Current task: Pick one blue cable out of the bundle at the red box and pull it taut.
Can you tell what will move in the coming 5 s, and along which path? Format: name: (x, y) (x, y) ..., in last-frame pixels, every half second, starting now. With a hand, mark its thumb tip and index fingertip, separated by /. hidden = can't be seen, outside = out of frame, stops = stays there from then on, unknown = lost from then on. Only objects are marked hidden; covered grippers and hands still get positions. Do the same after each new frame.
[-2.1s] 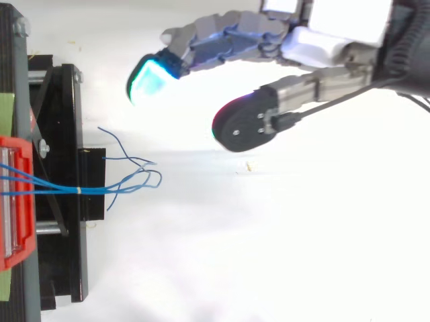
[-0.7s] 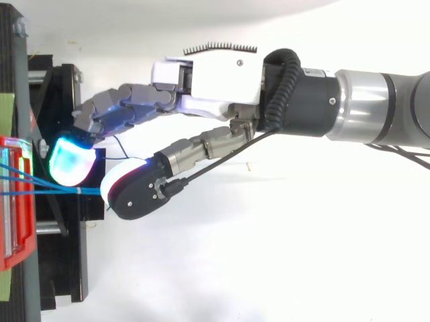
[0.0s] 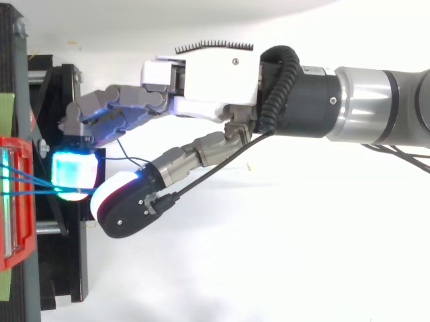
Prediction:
blue cable: (104, 191) (104, 198) (105, 202) (107, 206) (109, 210) (108, 214) (106, 218) (105, 223) (106, 227) (111, 233) (115, 238)
blue cable: (107, 188) (106, 197) (107, 201) (108, 205) (109, 209) (108, 212) (106, 216) (105, 221) (106, 226) (110, 230) (113, 235)
blue cable: (109, 193) (109, 200) (110, 204) (111, 208) (112, 211) (110, 215) (109, 219) (108, 224) (109, 230) (114, 239) (119, 248)
robot hand: (95, 215)/(72, 197) (87, 216)/(70, 206) (84, 220)/(69, 212) (83, 223)/(69, 217) (81, 227)/(69, 223) (89, 235)/(73, 225) (97, 243)/(78, 228) (99, 248)/(83, 234) (106, 258)/(90, 242) (120, 273)/(100, 252) (135, 289)/(111, 262)

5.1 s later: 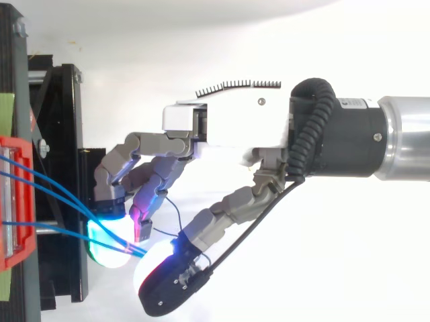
blue cable: (116, 239) (116, 239) (117, 239) (117, 241) (117, 244) (117, 243) (117, 240) (117, 249) stops
blue cable: (120, 250) (120, 249) (121, 249) (120, 249) (119, 248) (120, 248) (122, 249) (120, 254) (120, 253) (119, 253) (116, 259)
robot hand: (138, 292)/(113, 264) (128, 283)/(113, 264) (120, 274)/(114, 264) (124, 278)/(116, 263) (129, 281)/(119, 262) (125, 275)/(115, 261) (114, 262)/(106, 260) (131, 277)/(112, 264) (123, 273)/(114, 264) (117, 271)/(116, 265) (118, 272)/(115, 264)

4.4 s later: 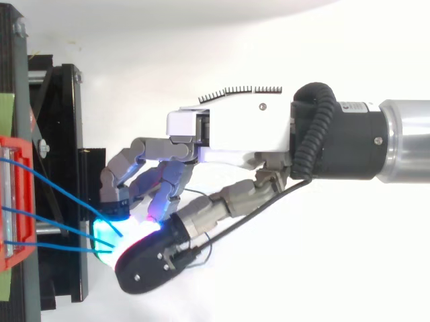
blue cable: (120, 234) (118, 236) (115, 237) (109, 243) (95, 256) (81, 268) (77, 268) (73, 268) (70, 268) stops
blue cable: (120, 252) (116, 258) (113, 263) (108, 269) (97, 275) (87, 280) (82, 280) (77, 280) (73, 279) stops
robot hand: (116, 270)/(116, 265) (118, 271)/(115, 264) (119, 272)/(115, 264) (122, 274)/(115, 264) (125, 278)/(115, 264) (128, 282)/(116, 265) (125, 280)/(116, 265) (122, 277)/(117, 266) (119, 275)/(117, 266) (122, 277)/(119, 268) (124, 278)/(122, 268)

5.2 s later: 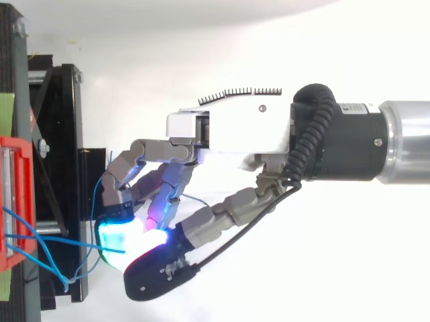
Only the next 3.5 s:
blue cable: (116, 251) (118, 252) (125, 246) (130, 240) (128, 238) stops
robot hand: (124, 278)/(122, 268) (126, 280)/(125, 270) (145, 273)/(143, 263) (160, 268)/(156, 259) stops

